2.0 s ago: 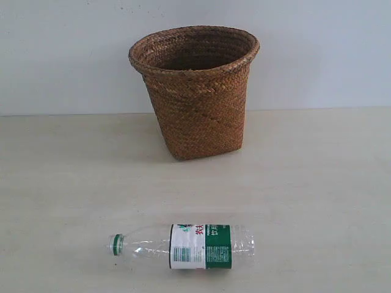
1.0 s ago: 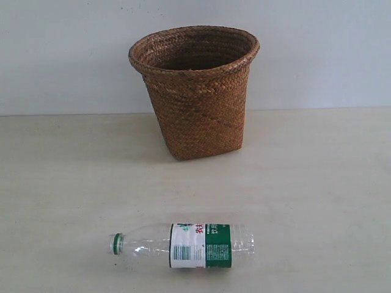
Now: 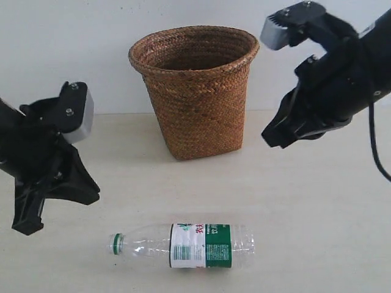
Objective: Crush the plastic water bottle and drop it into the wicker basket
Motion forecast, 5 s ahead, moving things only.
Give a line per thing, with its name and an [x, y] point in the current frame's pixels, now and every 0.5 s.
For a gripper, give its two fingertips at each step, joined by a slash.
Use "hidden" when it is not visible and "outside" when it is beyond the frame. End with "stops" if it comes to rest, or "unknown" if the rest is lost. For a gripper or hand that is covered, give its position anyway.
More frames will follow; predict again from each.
clear plastic water bottle: [185, 246] [185, 246] [185, 246] [185, 246] [186, 245] [187, 241] [186, 241] [185, 243] [184, 244] [187, 241] [189, 237]
robot's left gripper: [95, 193]/[95, 196] [116, 215]/[102, 256] [126, 227]/[115, 266] [131, 236]/[121, 273] [128, 244]/[123, 264] [129, 244]/[125, 263] [128, 244]/[125, 264] [127, 242]/[124, 262] [128, 242]/[124, 262] [131, 242]/[128, 261] [131, 242]/[129, 261]
robot's right gripper: [268, 139]/[268, 139] [228, 200]/[228, 200] [227, 199]/[227, 199] [226, 198]/[226, 198] [213, 201]/[213, 201] [168, 217]/[168, 217] [171, 231]/[171, 231] [170, 248]/[170, 248] [171, 251]/[171, 251] [177, 234]/[177, 234] [186, 205]/[186, 205]

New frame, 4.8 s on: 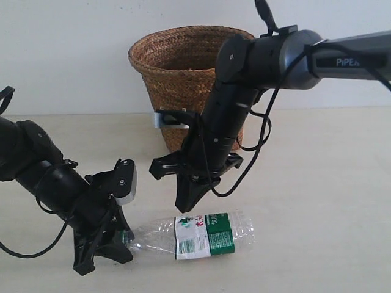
clear plastic water bottle: [189, 236] [189, 238] [189, 239] [188, 241] [190, 238] [194, 225] [207, 176] [196, 94] hidden hidden hidden
robot's left gripper: [131, 242]/[129, 261] [131, 242]/[129, 261] [131, 242]/[129, 261] [132, 243]/[130, 262] [131, 241]/[129, 260] [132, 237]/[130, 256] [142, 192]/[137, 212] outside/[169, 37] [116, 86]/[117, 88] [43, 110]/[45, 112] outside
robot's right gripper: [180, 207]/[180, 207] [207, 222]/[207, 222] [208, 245]/[208, 245] [204, 240]/[204, 240] [195, 185]/[195, 185] [300, 190]/[300, 190] [353, 179]/[353, 179] [347, 175]/[347, 175] [352, 169]/[352, 169] outside outside

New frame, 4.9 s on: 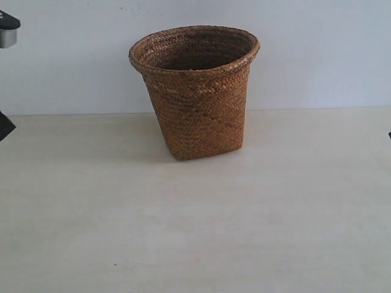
robot's left gripper: outside/[1, 133] outside outside outside outside outside outside outside stops

